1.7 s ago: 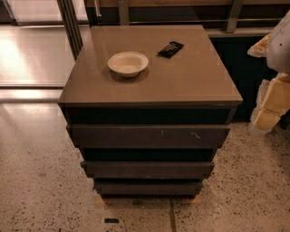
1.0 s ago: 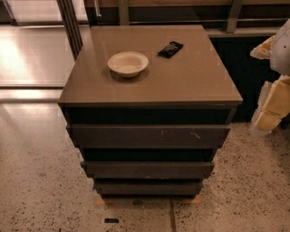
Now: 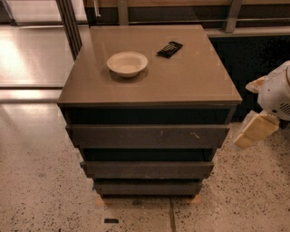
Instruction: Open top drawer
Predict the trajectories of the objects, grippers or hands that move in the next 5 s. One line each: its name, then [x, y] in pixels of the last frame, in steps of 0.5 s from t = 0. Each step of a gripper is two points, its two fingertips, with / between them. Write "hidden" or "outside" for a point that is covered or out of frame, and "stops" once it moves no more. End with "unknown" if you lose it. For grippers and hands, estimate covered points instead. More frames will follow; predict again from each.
gripper with yellow fingers: [246, 87]/[234, 145] [239, 105]/[233, 128] [236, 114]/[235, 118] [237, 130]/[235, 135] [234, 139]/[233, 144] [230, 144]/[228, 150] [225, 150]/[223, 155] [215, 144]/[213, 148] [204, 135]/[203, 139] [197, 126]/[196, 129] [195, 120]/[194, 122]

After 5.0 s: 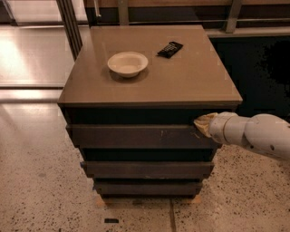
dark gray top drawer: [148, 132] [148, 133] [148, 134] [148, 136] [148, 136] [148, 142] [148, 145] [148, 146] [148, 149] [148, 153] [148, 157]
gripper with yellow fingers: [195, 120]/[194, 122] [194, 118]/[194, 120] [194, 118]/[194, 120] [194, 119]/[194, 121] [195, 120]/[195, 122] [195, 127]/[194, 129] [196, 130]/[195, 133] [200, 134]/[199, 137] [203, 141]/[202, 144] [205, 147]/[204, 150] [208, 151]/[206, 154]

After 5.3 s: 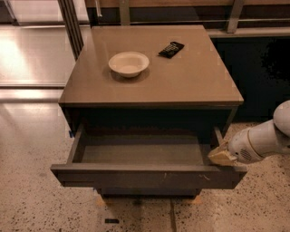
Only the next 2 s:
gripper with yellow fingers: [209, 154]/[208, 157] [212, 136]/[211, 138] [215, 127]/[210, 132] [218, 123]/[208, 133] [220, 119]/[207, 133]

